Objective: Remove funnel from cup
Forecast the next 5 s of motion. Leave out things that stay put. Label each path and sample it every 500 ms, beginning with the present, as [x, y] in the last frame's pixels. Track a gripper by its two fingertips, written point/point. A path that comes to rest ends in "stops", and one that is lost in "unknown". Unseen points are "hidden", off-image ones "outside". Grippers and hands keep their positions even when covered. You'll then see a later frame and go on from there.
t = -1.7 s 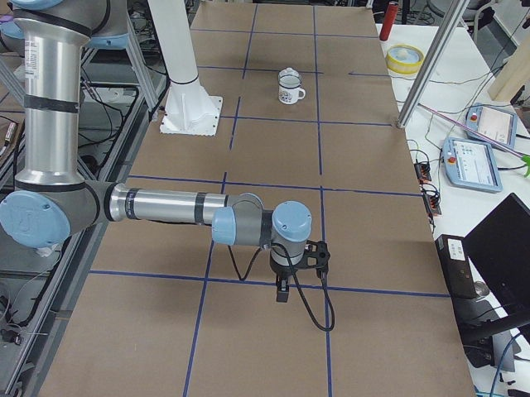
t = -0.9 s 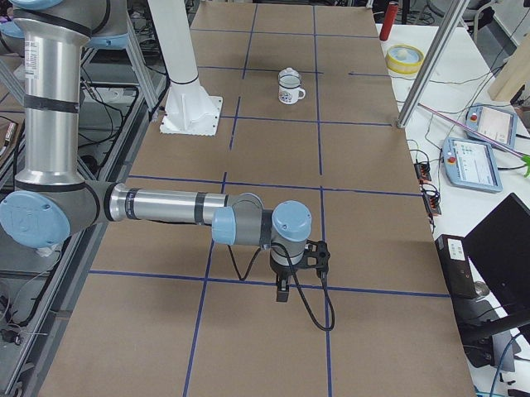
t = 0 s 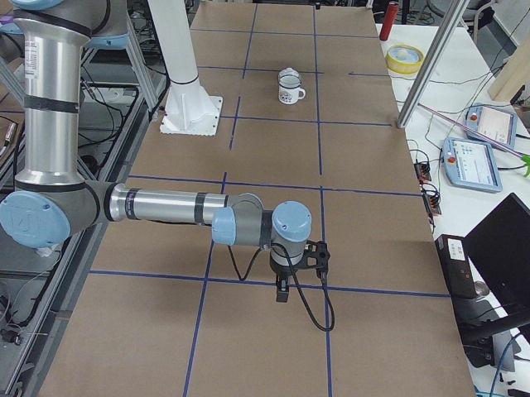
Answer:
clear glass funnel: [290, 83] [290, 83] [290, 83] [290, 83] [290, 83] [290, 82] [292, 80] [298, 74] [307, 62] [317, 50] [329, 44]
robot's left gripper: [317, 4]/[315, 12] [312, 23]/[310, 32] [299, 52]/[298, 60] [298, 63]/[298, 72] [294, 71]/[294, 79] [293, 75]/[293, 78] [293, 76]/[293, 76] [293, 75]/[293, 75] [293, 61]/[293, 62] [307, 42]/[307, 42] [332, 38]/[332, 38]

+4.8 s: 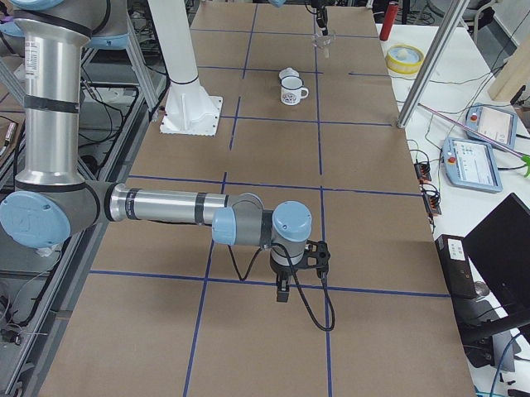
clear glass funnel: [324, 42] [339, 48] [354, 54] [345, 64] [336, 74] stops
robot's left gripper: [324, 38]/[324, 38] [346, 38]/[346, 38] [351, 51]/[351, 51] [341, 64]/[341, 64] [332, 69]/[332, 70] [331, 65]/[330, 71] [321, 53]/[318, 60] [306, 52]/[303, 60] [296, 59]/[294, 68] [297, 64]/[295, 74] [296, 66]/[295, 76]

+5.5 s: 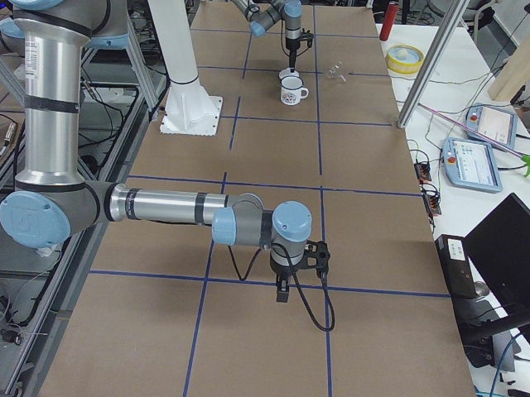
white lid with knob: [289, 74] [289, 74] [289, 74] [289, 74] [289, 74] [289, 74] [289, 68] [288, 60] [294, 56] [295, 61] [293, 70]
robot's left gripper: [292, 66]/[290, 75] [291, 68]/[290, 75] [290, 69]/[289, 75] [290, 70]/[289, 75] [290, 70]/[289, 75] [290, 71]/[289, 75] [288, 70]/[288, 73] [288, 57]/[288, 61] [296, 49]/[295, 52] [297, 57]/[297, 61] [295, 69]/[294, 72]

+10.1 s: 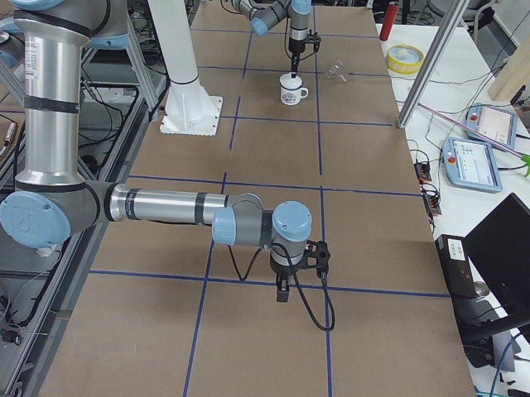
robot's left gripper: [293, 76]/[292, 80] [293, 76]/[292, 80] [293, 76]/[293, 80] [294, 73]/[293, 81] [299, 64]/[298, 74] [313, 43]/[310, 52] [325, 14]/[321, 23] outside/[317, 0] outside outside outside

